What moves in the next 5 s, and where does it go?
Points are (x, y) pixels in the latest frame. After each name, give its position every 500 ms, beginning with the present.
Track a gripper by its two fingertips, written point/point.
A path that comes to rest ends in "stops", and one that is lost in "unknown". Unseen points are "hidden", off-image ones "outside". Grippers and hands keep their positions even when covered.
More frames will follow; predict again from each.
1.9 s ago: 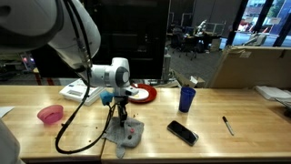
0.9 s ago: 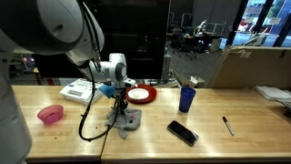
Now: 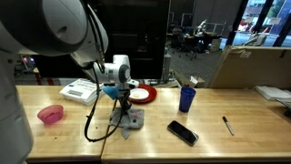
grey cloth with animal face: (128, 119) (133, 121) (138, 123) (142, 124) (142, 124) (143, 124) (143, 126) (138, 128) (131, 128) (127, 126) (127, 123)
gripper: (126, 114)/(125, 114) (130, 116)/(130, 115) (137, 118)/(137, 118) (140, 119)/(140, 118) (140, 118)/(140, 117) (141, 117)/(140, 116) (141, 117)/(141, 117) (139, 119)/(139, 119) (128, 120)/(128, 119) (125, 120)/(124, 120) (125, 118)/(124, 117)

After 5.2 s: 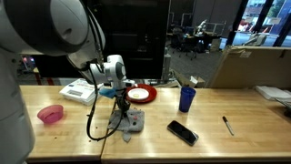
grey cloth with animal face: (127, 122) (130, 119) (133, 119) (135, 121) (139, 126) (141, 133) (146, 133) (153, 128) (158, 122) (164, 116) (166, 111)
gripper: (126, 117)/(125, 116) (129, 114)/(128, 114) (131, 114)/(130, 114) (133, 115)/(132, 115) (136, 119)/(135, 119) (139, 125)/(138, 125) (144, 126)/(144, 126) (153, 119)/(152, 119) (158, 113)/(158, 112) (166, 109)/(165, 108) (166, 101)/(165, 100)

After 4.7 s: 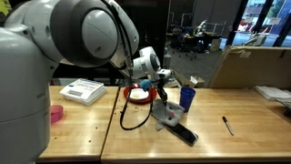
gripper: (166, 105)/(166, 104) (165, 99)/(165, 98) (165, 101)/(164, 99) (163, 99)/(159, 94) (161, 95)/(156, 91) (158, 90)/(151, 87) (146, 87)/(137, 83) (137, 91)/(128, 88) (136, 94)/(126, 91) (135, 99)/(125, 95) (134, 100)/(123, 97)

